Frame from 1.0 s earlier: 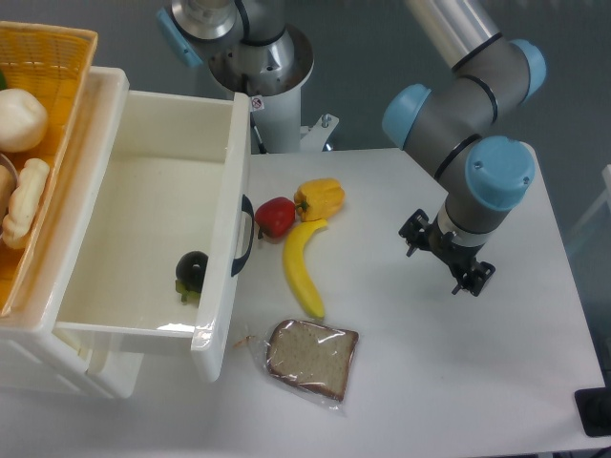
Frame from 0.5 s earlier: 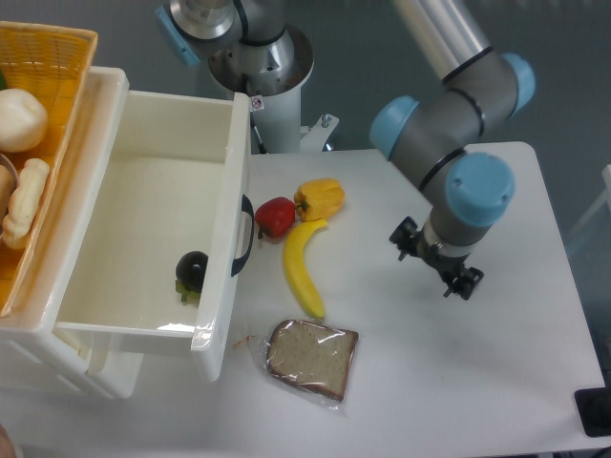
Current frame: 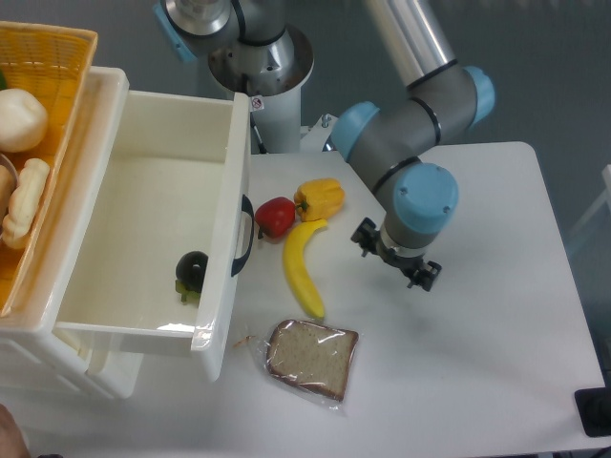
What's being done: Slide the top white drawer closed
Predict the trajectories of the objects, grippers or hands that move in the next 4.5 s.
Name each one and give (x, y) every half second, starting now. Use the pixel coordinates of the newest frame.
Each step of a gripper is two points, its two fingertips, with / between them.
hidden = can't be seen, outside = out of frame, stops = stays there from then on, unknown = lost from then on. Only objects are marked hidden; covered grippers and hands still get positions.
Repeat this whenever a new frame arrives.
white drawer with black handle: (153, 229) (153, 229) (153, 229) (153, 229) (140, 228) (116, 226) (86, 224) (57, 221) (49, 221) (40, 220)
dark mangosteen: (192, 274) (192, 274) (192, 274) (192, 274) (180, 273) (153, 271) (118, 267) (90, 264) hidden hidden
gripper: (410, 279)/(369, 251) (341, 270)/(323, 261) (269, 244)/(268, 243) (261, 225)/(261, 225) (250, 225)/(250, 225) (226, 225)/(226, 225) (191, 221)/(191, 221) (166, 220)/(166, 220) (146, 217)/(146, 217) (202, 240)/(165, 217)

